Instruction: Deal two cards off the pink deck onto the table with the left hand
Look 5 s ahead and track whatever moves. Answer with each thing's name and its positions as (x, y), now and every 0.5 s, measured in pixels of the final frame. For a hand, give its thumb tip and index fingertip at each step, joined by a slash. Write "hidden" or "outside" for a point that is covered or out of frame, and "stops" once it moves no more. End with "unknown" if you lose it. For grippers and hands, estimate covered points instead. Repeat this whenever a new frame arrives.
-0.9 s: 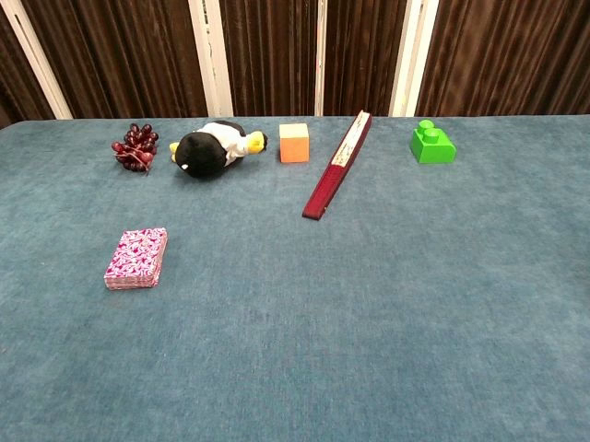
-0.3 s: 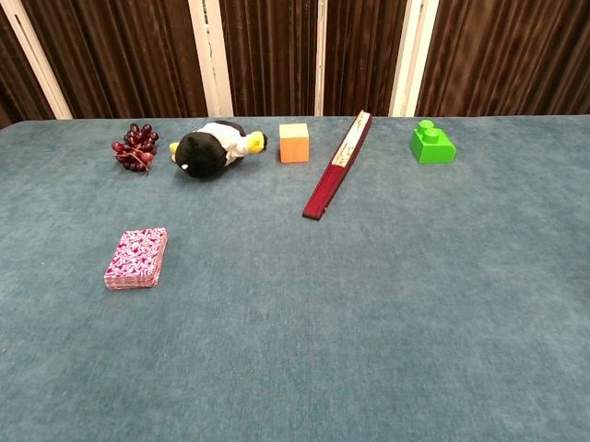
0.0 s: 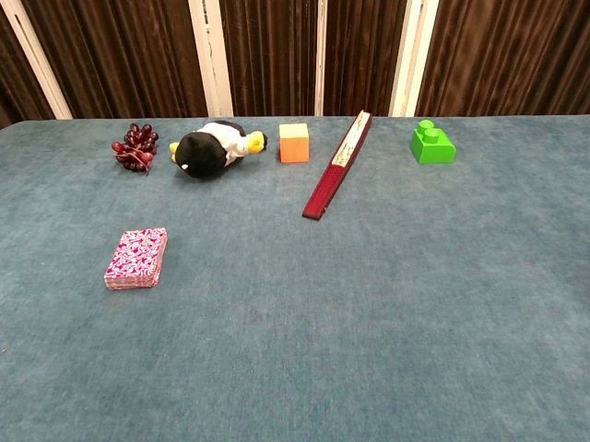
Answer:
pink patterned playing card: (137, 253) (137, 253) (137, 253) (137, 253) (140, 257) (145, 243) (115, 286) (84, 351) (78, 364) stops
pink patterned playing card: (137, 258) (137, 258) (137, 258) (137, 258) (139, 260) (145, 253) (149, 257) stops
left robot hand: outside (0, 269)/(46, 199) (87, 274)/(120, 206) (107, 281)/(135, 222) (123, 287)/(147, 233) (131, 273)/(154, 217) (91, 324)/(136, 252) (40, 379)/(115, 281) (55, 334)/(124, 230) (100, 293)/(139, 208) (126, 291)/(153, 225)

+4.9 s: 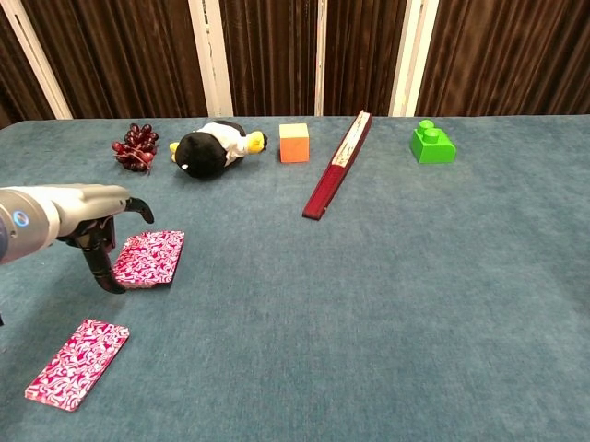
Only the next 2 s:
pink patterned playing card: (149, 258) (151, 262) (149, 239) (87, 251) (38, 261)
left robot hand: (124, 290)/(152, 222) (137, 295)/(158, 238) (137, 272)/(159, 213) (71, 284)/(98, 225) (18, 295)/(49, 235)

